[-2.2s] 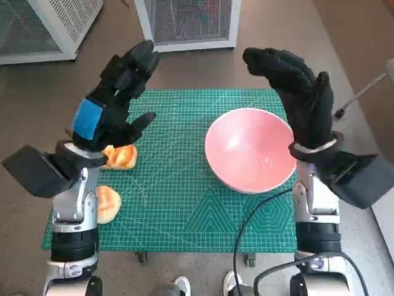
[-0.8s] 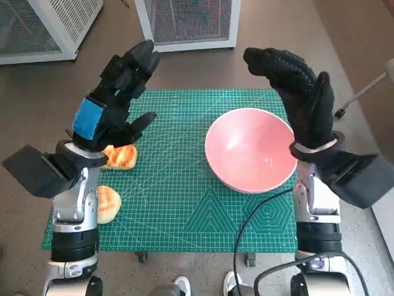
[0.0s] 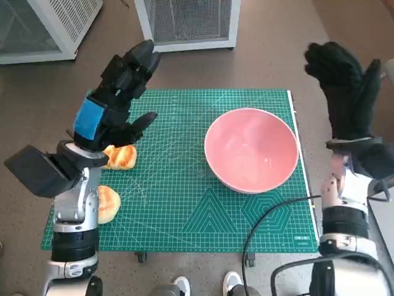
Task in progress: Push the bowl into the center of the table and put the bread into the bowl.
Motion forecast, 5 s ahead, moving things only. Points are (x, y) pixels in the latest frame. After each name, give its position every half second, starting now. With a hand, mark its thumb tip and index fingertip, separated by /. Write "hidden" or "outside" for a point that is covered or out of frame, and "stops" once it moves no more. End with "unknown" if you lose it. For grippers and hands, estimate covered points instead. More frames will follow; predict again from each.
pink bowl: (251, 151) (251, 151) (251, 151) (247, 152) (235, 155) (220, 155) (207, 156) (198, 156) stops
hand on the left: (156, 115)/(158, 54) (156, 115)/(157, 54) (155, 114)/(156, 53) (153, 114)/(154, 53) (151, 116)/(152, 54) (150, 118)/(150, 56) (148, 119)/(148, 59) (146, 120)/(146, 61) (143, 121)/(143, 61) (131, 119)/(129, 58) (113, 131)/(106, 49)
hand on the right: (377, 61)/(328, 44) (368, 76)/(331, 66) (348, 93)/(317, 89) (323, 103)/(295, 102) (300, 107)/(274, 106) (288, 100)/(260, 100) (276, 95)/(248, 96) (266, 92)/(239, 93) (267, 86)/(239, 87) (301, 63)/(259, 51) (321, 78)/(252, 56)

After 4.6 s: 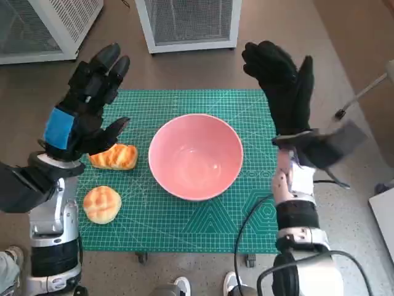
oblong striped bread: (113, 156) (113, 156) (113, 156) (113, 156) (113, 156) (113, 156) hidden hidden hidden (114, 147) (114, 132)
hand on the left: (128, 119)/(126, 57) (109, 134)/(102, 47) (101, 157)/(103, 79) (96, 174)/(105, 106) (100, 168)/(112, 110) (106, 168)/(118, 117) (112, 170)/(126, 123) (113, 171)/(128, 131) (115, 171)/(130, 137) (115, 163)/(129, 132) (116, 150)/(128, 119)
hand on the right: (308, 57)/(264, 43) (324, 83)/(249, 60) (322, 85)/(249, 61) (322, 85)/(250, 62) (323, 84)/(251, 62) (323, 86)/(250, 63) (323, 86)/(251, 64) (328, 86)/(254, 63) (332, 86)/(256, 62) (334, 87)/(257, 63) (335, 88)/(257, 64)

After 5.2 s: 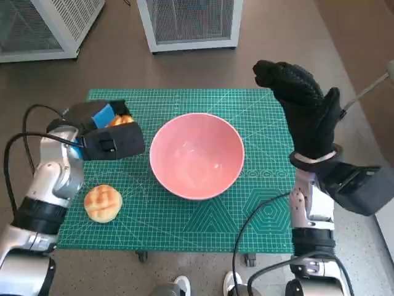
oblong striped bread: (114, 126) (138, 115) (176, 134) (188, 144) (204, 154) (201, 159) (187, 162) (192, 159) stops
hand on the left: (116, 145)/(128, 113) (135, 133)/(156, 97) (165, 147)/(199, 117) (177, 155)/(212, 129) (174, 158)/(215, 113) (157, 160)/(196, 101) (120, 171)/(149, 102) (91, 201)/(121, 131) (86, 228)/(119, 161) (94, 231)/(122, 169) (98, 228)/(120, 171)

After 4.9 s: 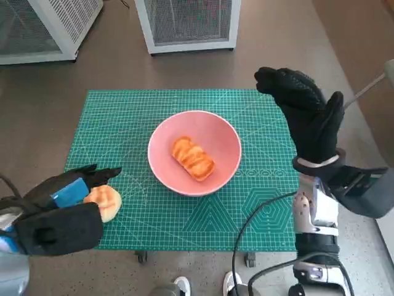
round bread bun: (102, 205) (102, 205) (102, 205) (100, 210) (99, 214) (97, 217) stops
hand on the left: (97, 228)/(120, 170) (98, 227)/(120, 172) (101, 226)/(118, 176) (99, 218)/(115, 180) (97, 209)/(113, 183) (105, 187)/(121, 167) (119, 154)/(137, 139) (110, 159)/(132, 130) (87, 188)/(113, 135) (77, 218)/(103, 148) (84, 231)/(109, 160)

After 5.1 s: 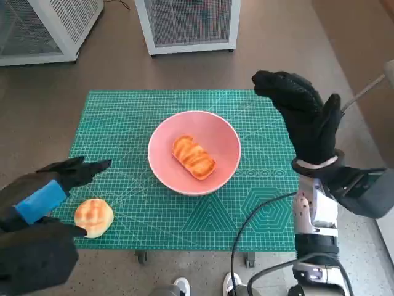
round bread bun: (94, 218) (94, 218) (94, 218) (94, 218) (94, 218) (94, 218) (94, 212) (92, 210) (92, 202) (108, 175) (144, 138)
hand on the left: (86, 232)/(110, 162) (89, 238)/(113, 173) (89, 240)/(111, 177) (89, 241)/(109, 182) (90, 241)/(108, 187) (93, 239)/(109, 191) (96, 230)/(110, 192) (96, 226)/(109, 196) (95, 219)/(110, 190) (108, 192)/(125, 163) (142, 154)/(162, 124)

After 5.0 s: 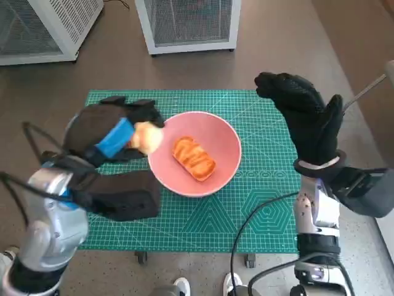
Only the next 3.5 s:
round bread bun: (144, 138) (179, 132) (195, 132) (200, 134) (209, 146) (213, 152) stops
hand on the left: (142, 154)/(162, 124) (175, 148)/(199, 122) (190, 149)/(219, 111) (191, 153)/(217, 99) (183, 142)/(192, 74) (171, 130)/(172, 57) (158, 122)/(159, 50) (144, 113)/(146, 42)
hand on the right: (337, 96)/(259, 76) (338, 97)/(259, 76) (341, 96)/(261, 76) (339, 97)/(260, 76) (338, 96)/(259, 74) (337, 89)/(256, 67) (335, 78)/(251, 56) (332, 68)/(247, 46)

